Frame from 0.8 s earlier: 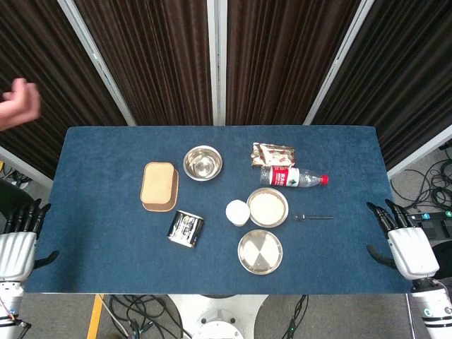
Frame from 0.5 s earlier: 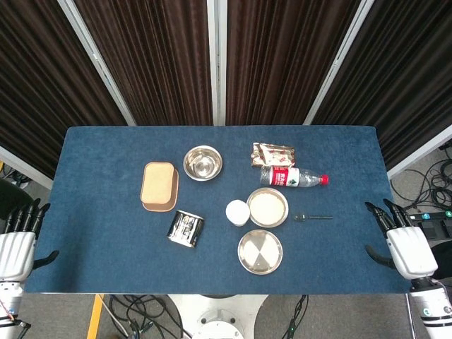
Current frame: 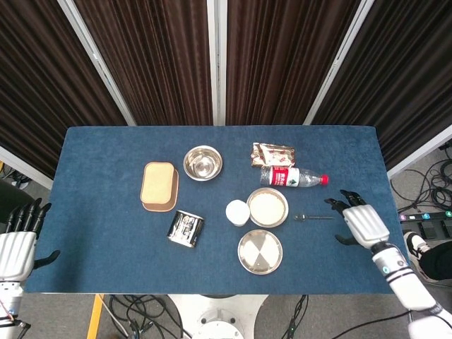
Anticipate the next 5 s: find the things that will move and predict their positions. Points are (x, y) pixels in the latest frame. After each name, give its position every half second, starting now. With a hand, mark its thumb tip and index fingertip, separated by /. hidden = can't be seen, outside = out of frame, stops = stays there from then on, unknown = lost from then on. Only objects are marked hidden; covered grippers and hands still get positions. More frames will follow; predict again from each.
clear plastic spoon: (312, 218) (312, 218) (312, 218) (312, 218) (312, 218) (314, 215) (301, 207) (284, 203) (275, 205) (279, 204) (284, 203)
right robot hand: (335, 236)/(325, 201) (318, 223)/(312, 209) (318, 222)/(313, 211) (317, 221)/(314, 213) (316, 221)/(312, 213) (320, 217)/(315, 209) (306, 207)/(300, 200) (286, 203)/(281, 195) (276, 203)/(270, 196) (281, 204)/(275, 197) (290, 206)/(284, 198)

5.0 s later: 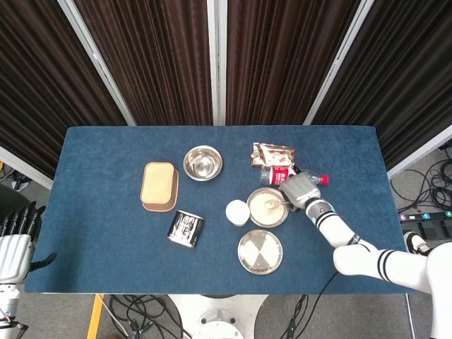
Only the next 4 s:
clear plastic spoon: (284, 203) (270, 205) (254, 204) (245, 208) hidden hidden (253, 206) (266, 219) (271, 242)
right robot hand: (290, 206)/(284, 198) (278, 207)/(272, 200) (260, 205)/(254, 198) (250, 208)/(241, 198) (250, 212)/(238, 199) (254, 211)/(242, 198) (255, 210)/(243, 198) (269, 221)/(262, 208) (277, 242)/(273, 229)

